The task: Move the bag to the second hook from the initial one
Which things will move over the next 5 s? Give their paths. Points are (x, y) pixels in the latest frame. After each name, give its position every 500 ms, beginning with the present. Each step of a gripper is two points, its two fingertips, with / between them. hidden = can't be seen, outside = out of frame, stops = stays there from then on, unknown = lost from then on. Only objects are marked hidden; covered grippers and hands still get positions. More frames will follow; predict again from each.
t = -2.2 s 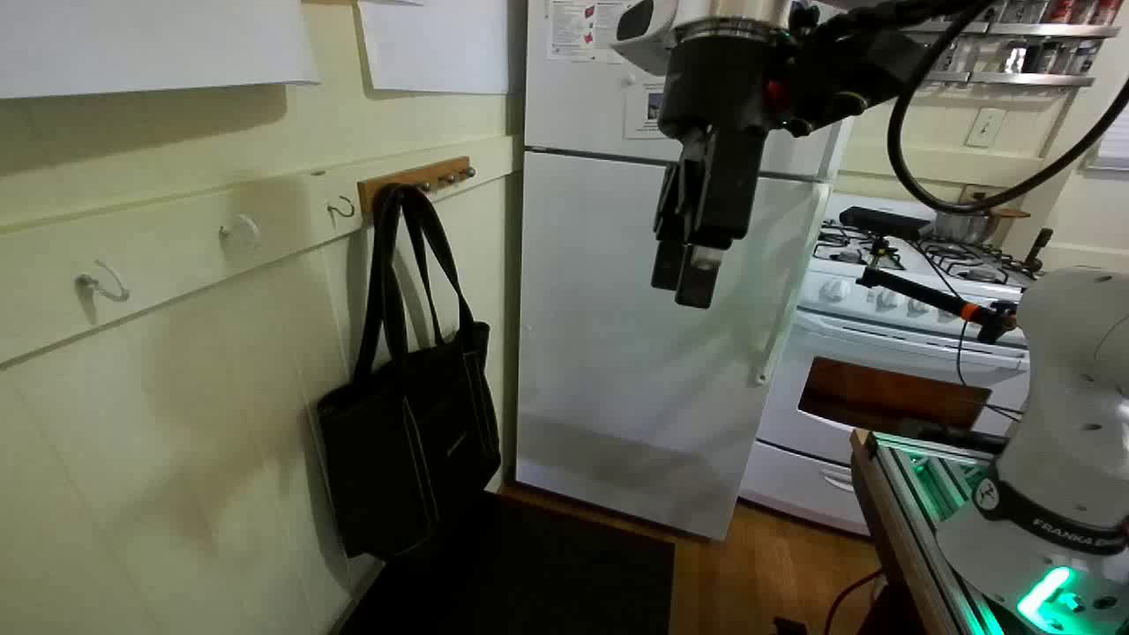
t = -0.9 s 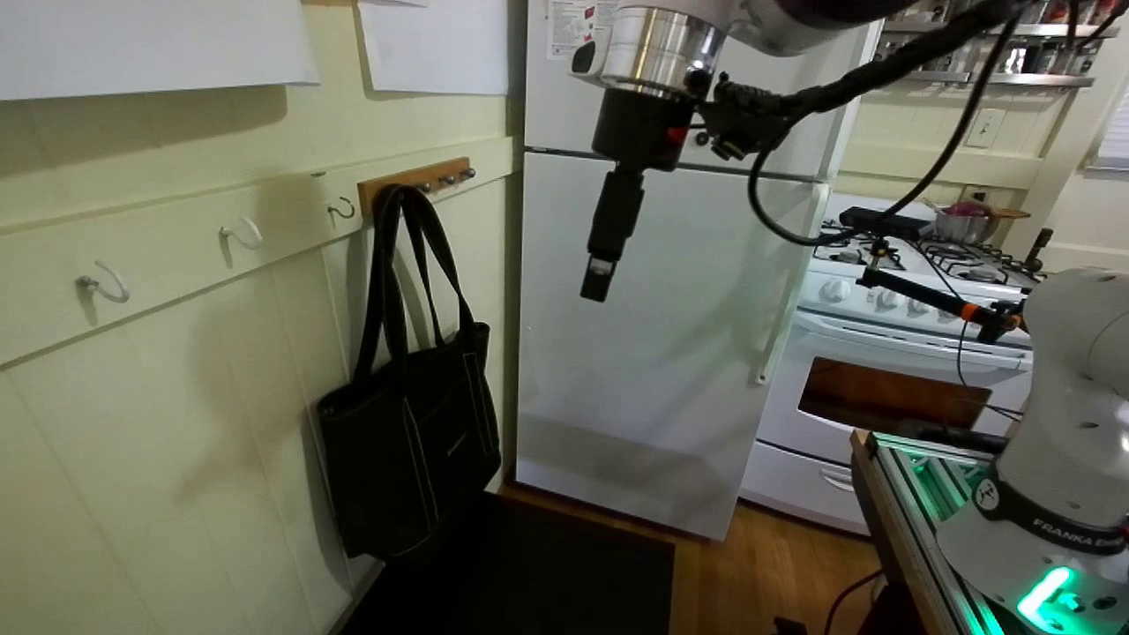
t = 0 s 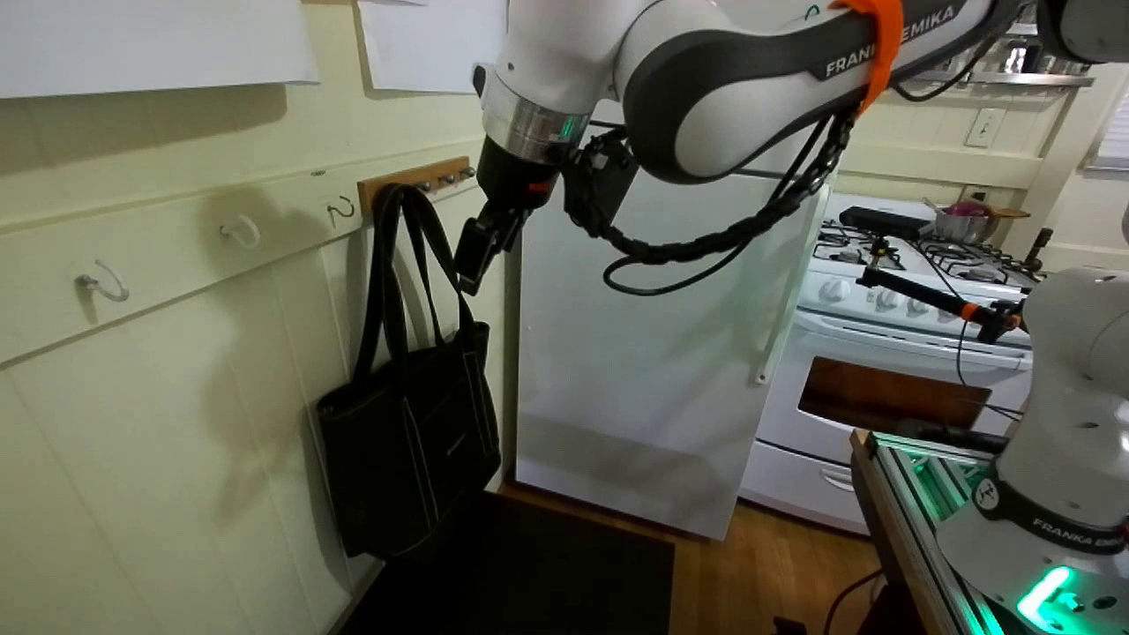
gripper: (501, 247)/(469, 288) (478, 236)/(440, 274) (480, 226)/(438, 262) (463, 229)/(415, 257) (444, 234)/(391, 258) (418, 240)/(365, 266) (405, 234)/(352, 259) (397, 230)/(346, 253) (384, 238)/(357, 250) (378, 239)/(373, 241) (386, 237)/(370, 243)

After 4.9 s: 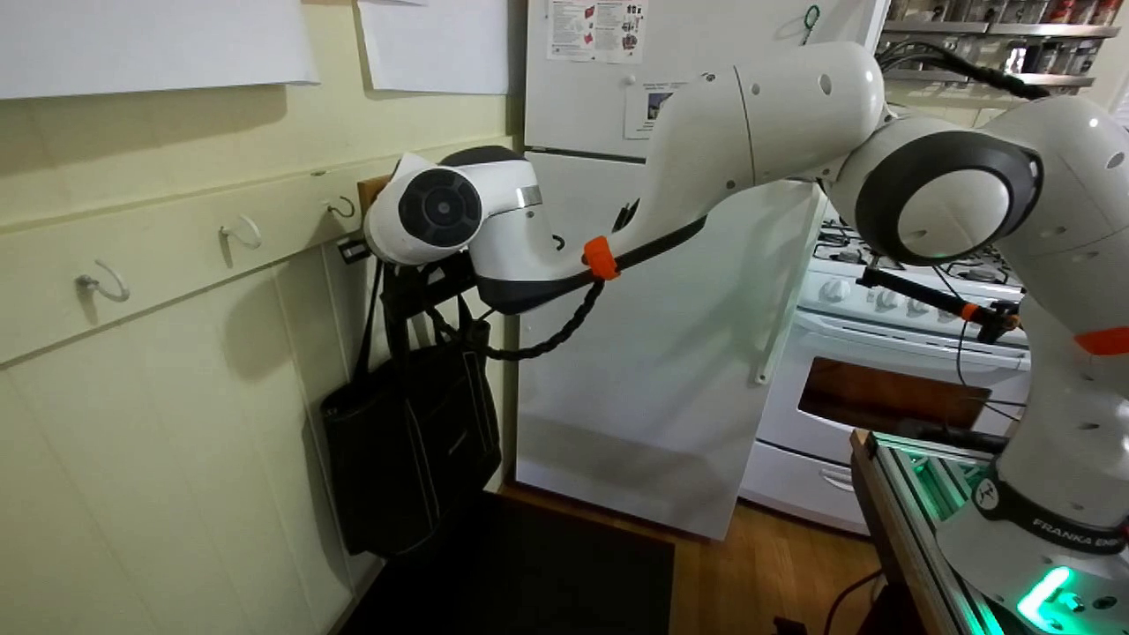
black tote bag: (413, 416) (409, 416) (411, 416) (413, 417) (416, 417) (426, 407) (441, 391) (450, 386) (452, 394) (454, 400) (460, 392)
gripper: (381, 239)/(373, 242) (403, 228)/(363, 243) (409, 230)/(364, 246) (397, 234)/(374, 242) (388, 237)/(382, 239) (398, 229)/(393, 230) (427, 201)/(422, 203) (433, 189)/(429, 191) (431, 201)/(427, 203) (436, 206)/(433, 209) (440, 198)/(437, 200)

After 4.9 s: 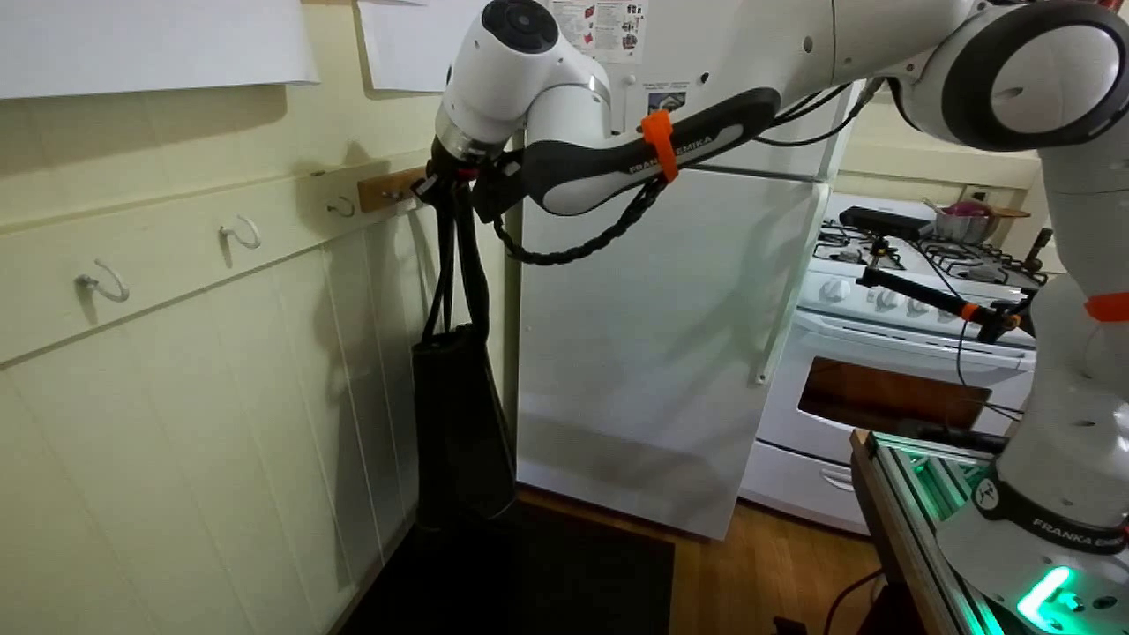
black tote bag: (460, 392) (455, 392) (452, 399) (449, 399) (446, 400) (436, 402) (429, 396) (439, 385) stops
gripper: (439, 199)/(435, 202) (445, 198)/(442, 201) (429, 207)/(426, 209) (432, 215)/(429, 217) (431, 209)/(428, 211) (421, 218)/(418, 221) (422, 222)/(419, 226) (430, 218)/(408, 239) (447, 225)/(415, 258) (444, 226)/(409, 259) (414, 228)/(372, 258)

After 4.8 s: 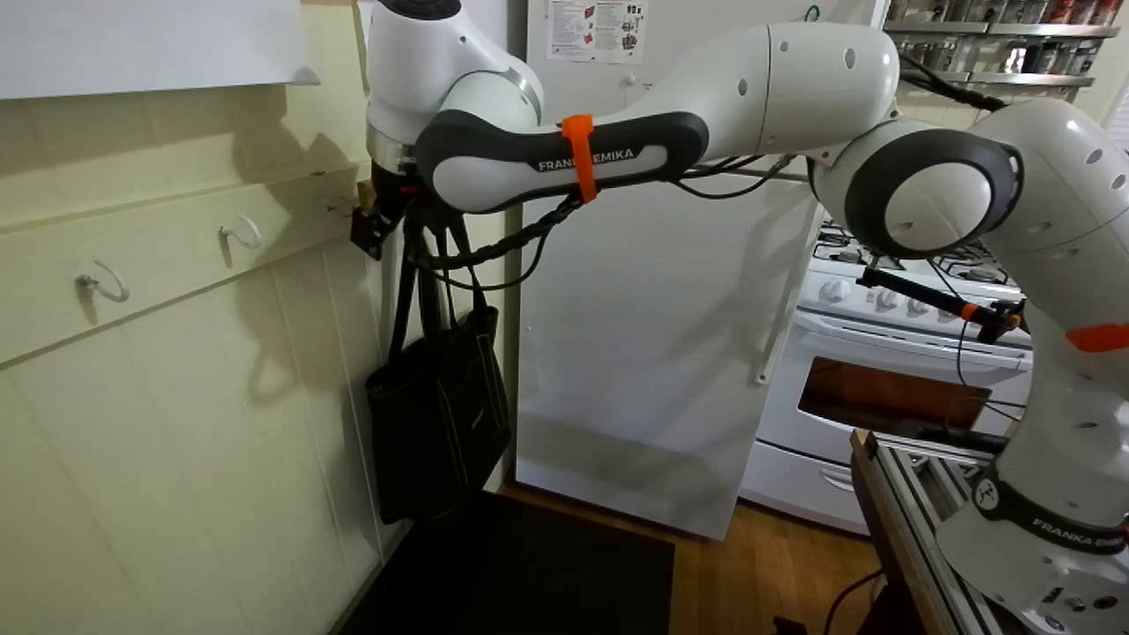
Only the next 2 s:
gripper: (418, 222)/(378, 253) (434, 231)/(390, 260) (496, 214)/(452, 241) (552, 228)/(508, 256) (591, 243)/(547, 271)

